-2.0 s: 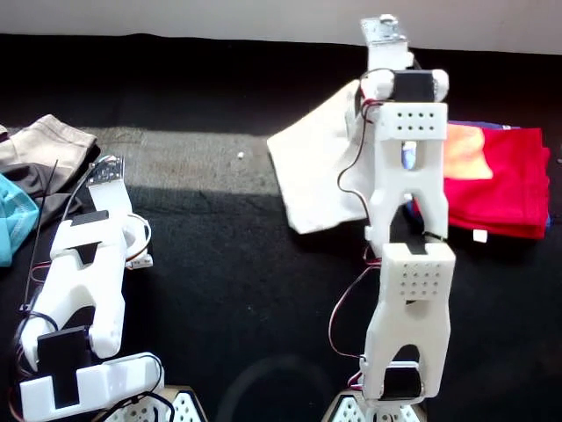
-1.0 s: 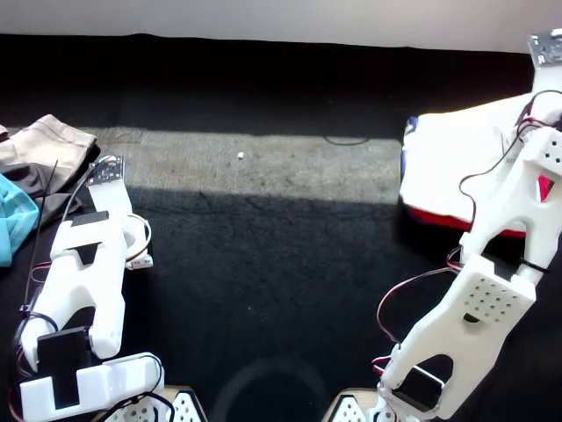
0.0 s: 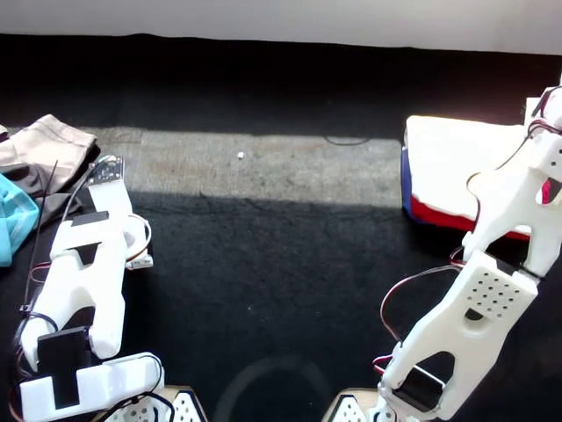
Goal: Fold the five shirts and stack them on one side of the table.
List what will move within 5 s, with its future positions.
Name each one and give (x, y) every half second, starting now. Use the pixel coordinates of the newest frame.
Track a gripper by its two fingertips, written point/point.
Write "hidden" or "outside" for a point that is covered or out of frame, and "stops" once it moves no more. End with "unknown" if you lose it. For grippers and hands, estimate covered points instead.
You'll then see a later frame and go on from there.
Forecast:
turquoise garment: (11, 217) (11, 217) (11, 217) (11, 218) (11, 219) (13, 216) (61, 197) (235, 182) (232, 211) (227, 227) (221, 244)
dark grey garment: (37, 192) (37, 192) (37, 192) (37, 192) (37, 192) (37, 192) hidden (29, 201) stops
left gripper: (122, 266)/(116, 267) (90, 246)/(73, 252) (58, 226)/(30, 236) (35, 210)/(4, 224) (25, 202)/(2, 216) (11, 195)/(4, 200) (96, 123)/(88, 124) (266, 109)/(257, 104) (265, 137)/(256, 134) (144, 174)/(129, 179) (24, 211)/(2, 224)
right gripper: (529, 160)/(544, 165) (494, 183)/(515, 188) (460, 206)/(486, 210) (430, 239)/(456, 242) (407, 288)/(423, 288) (423, 291)/(438, 293) (424, 291)/(439, 292) (425, 289)/(440, 291) (424, 288)/(439, 290) (416, 283)/(434, 283) (409, 278)/(429, 276)

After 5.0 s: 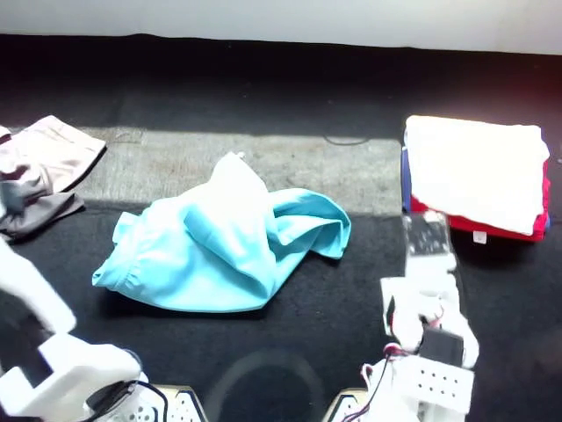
turquoise garment: (221, 244) (221, 244) (221, 244) (222, 243) (236, 208) (284, 178) (301, 176) (309, 179) (316, 182) (319, 181) (320, 179)
left gripper: (24, 211)/(2, 224) outside outside outside outside (72, 246)/(35, 251) (79, 249)/(41, 252) (88, 252)/(49, 255) (97, 255)/(56, 257) stops
right gripper: (409, 278)/(429, 276) (298, 237)/(318, 226) (168, 253)/(185, 237) (124, 284)/(133, 273) (220, 173)/(228, 169) (344, 116)/(352, 115) (344, 123)/(357, 121) (313, 142)/(331, 137) (283, 161)/(305, 152) (286, 147)/(305, 140) (298, 125)/(312, 120)

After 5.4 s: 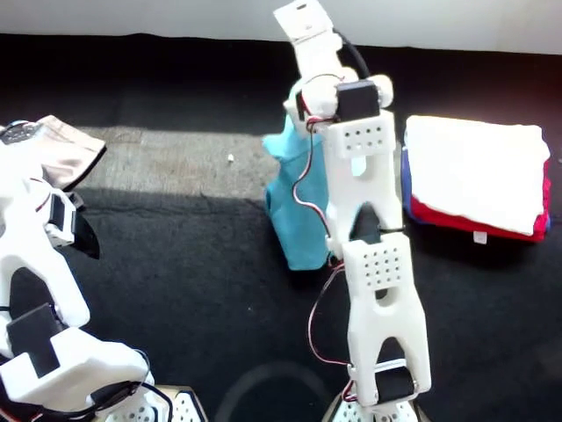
turquoise garment: (321, 178) (300, 141) (299, 212) (297, 284) (297, 312) (297, 310) (301, 310) (312, 299) (323, 302) (335, 305) (335, 305)
left gripper: (98, 258)/(58, 259) (98, 258)/(58, 259) (98, 258)/(58, 259) (98, 258)/(58, 259) (98, 258)/(58, 259) (98, 258)/(58, 259) (98, 258)/(58, 259) (98, 258)/(58, 259) (115, 255)/(76, 253) (133, 251)/(93, 247) (141, 250)/(102, 246)
right gripper: (308, 107)/(317, 105) (300, 57)/(310, 53) (314, 156)/(324, 152) (328, 254)/(337, 251) (324, 287)/(338, 283) (307, 277)/(331, 270) (330, 276)/(338, 273) (387, 268)/(395, 270) (421, 295)/(434, 300) (456, 323)/(472, 331) (426, 323)/(444, 333)

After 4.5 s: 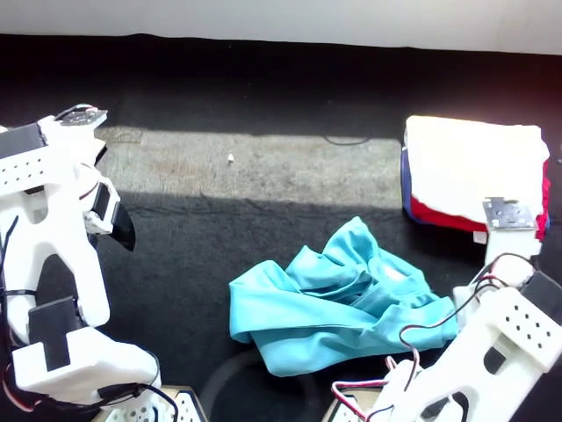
turquoise garment: (335, 305) (335, 305) (335, 305) (343, 302) (379, 293) (417, 285) (418, 285) (420, 286) (419, 284) (405, 264) (371, 220)
left gripper: (133, 251)/(93, 247) (141, 250)/(102, 246) (141, 250)/(102, 246) (151, 249)/(112, 244) (198, 261)/(163, 248) (271, 304)/(246, 280) (315, 344)/(301, 320) (331, 353)/(323, 341) (330, 314)/(323, 306) (294, 259)/(287, 254) (214, 199)/(207, 195)
right gripper: (456, 323)/(472, 331) (426, 323)/(444, 333) (427, 325)/(440, 332) (452, 308)/(459, 313) (485, 281)/(493, 286) outside outside outside outside outside outside

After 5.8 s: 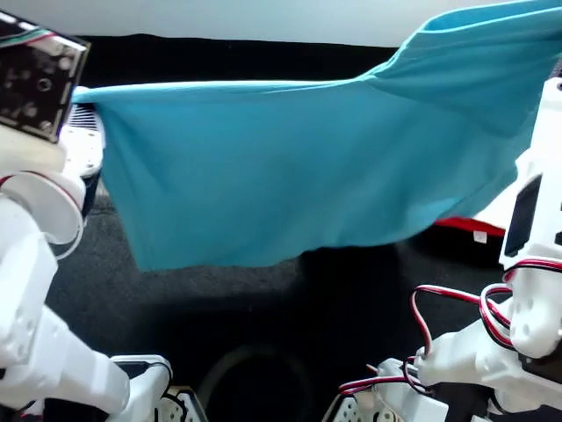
turquoise garment: (318, 149) (324, 148) (317, 186) (290, 226) (248, 232) (215, 238) (221, 239) (226, 240) (239, 245) (256, 251) (272, 267)
left gripper: (87, 102)/(78, 102) (86, 103)/(77, 103) (53, 145)/(42, 146) (31, 176)/(19, 177) (59, 146)/(49, 148) (82, 131)/(73, 133) (82, 171)/(74, 172) (82, 211)/(74, 211) (105, 254)/(98, 253) (145, 300)/(138, 295) (146, 311)/(138, 308)
right gripper: (556, 58)/(560, 62) outside outside outside outside (418, 55)/(454, 51) (351, 118)/(382, 113) (283, 182)/(310, 174) (287, 210)/(306, 204) (341, 214)/(349, 213) (386, 276)/(394, 278)

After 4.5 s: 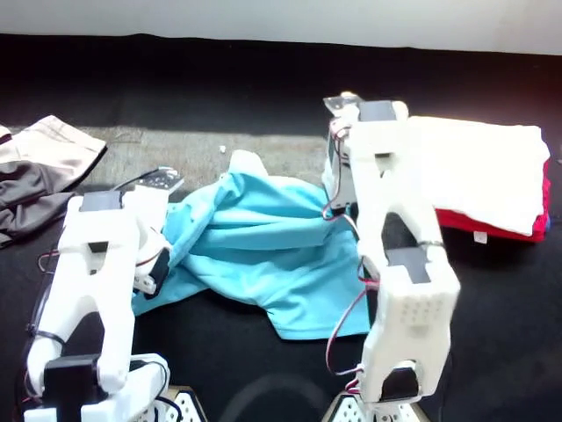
turquoise garment: (256, 251) (272, 267) (274, 266) (268, 267) (262, 267) (252, 269) (250, 271) (250, 272) (253, 268) (255, 265) (257, 262)
left gripper: (145, 300)/(138, 295) (146, 311)/(138, 308) (146, 311)/(138, 308) (133, 307)/(125, 304) (119, 302)/(112, 301) (87, 298)/(80, 298) (76, 298)/(69, 298) (72, 298)/(65, 298) (84, 299)/(77, 298) (96, 301)/(89, 299) (106, 302)/(99, 299)
right gripper: (341, 214)/(349, 213) (386, 276)/(394, 278) (383, 258)/(409, 263) (328, 235)/(353, 234) (274, 212)/(297, 205) (263, 215)/(283, 206) (265, 221)/(279, 214) (267, 226)/(275, 222) (274, 212)/(281, 209) (280, 199)/(288, 196) (285, 188)/(293, 186)

